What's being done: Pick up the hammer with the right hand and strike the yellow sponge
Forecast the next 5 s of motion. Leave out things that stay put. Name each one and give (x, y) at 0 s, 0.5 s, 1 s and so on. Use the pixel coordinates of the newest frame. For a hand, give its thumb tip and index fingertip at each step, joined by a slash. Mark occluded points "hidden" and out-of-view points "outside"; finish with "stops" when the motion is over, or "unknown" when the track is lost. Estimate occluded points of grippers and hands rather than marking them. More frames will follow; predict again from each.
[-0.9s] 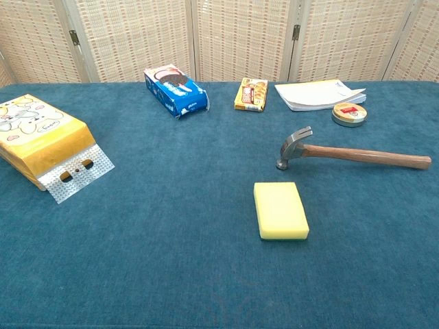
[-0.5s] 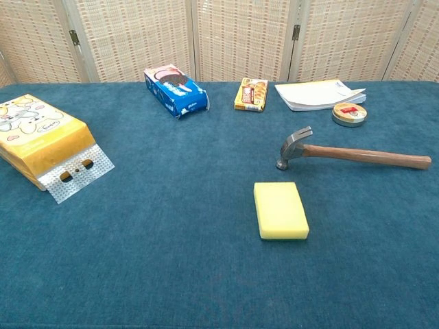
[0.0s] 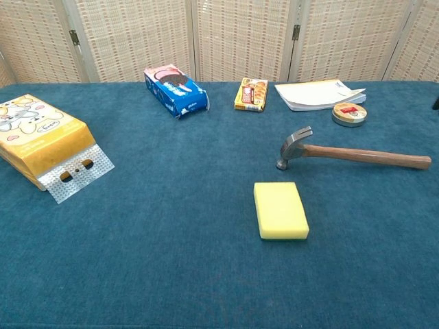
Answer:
claw hammer with wooden handle: (345, 152) (345, 152) (345, 152) (345, 152) (345, 152) (345, 152) (343, 149) (343, 141) (350, 120) (347, 120) (350, 130)
five-fingered robot hand: (438, 141)/(433, 108) (362, 138)/(337, 111) (339, 152)/(318, 135) (329, 157)/(311, 144) (322, 160)/(309, 150) (323, 160)/(312, 154) (326, 154)/(317, 156) (333, 147)/(325, 151) (344, 128)/(334, 131) (339, 128)/(327, 132) (342, 139)/(329, 143)

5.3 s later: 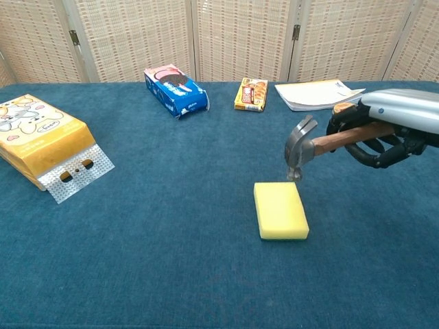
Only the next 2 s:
claw hammer with wooden handle: (353, 136) (350, 167) (345, 152) (347, 149) (324, 130)
five-fingered robot hand: (346, 145)/(331, 151) (335, 179)/(322, 184) (329, 164)/(316, 169) (331, 160)/(319, 164) (311, 139)/(303, 137)

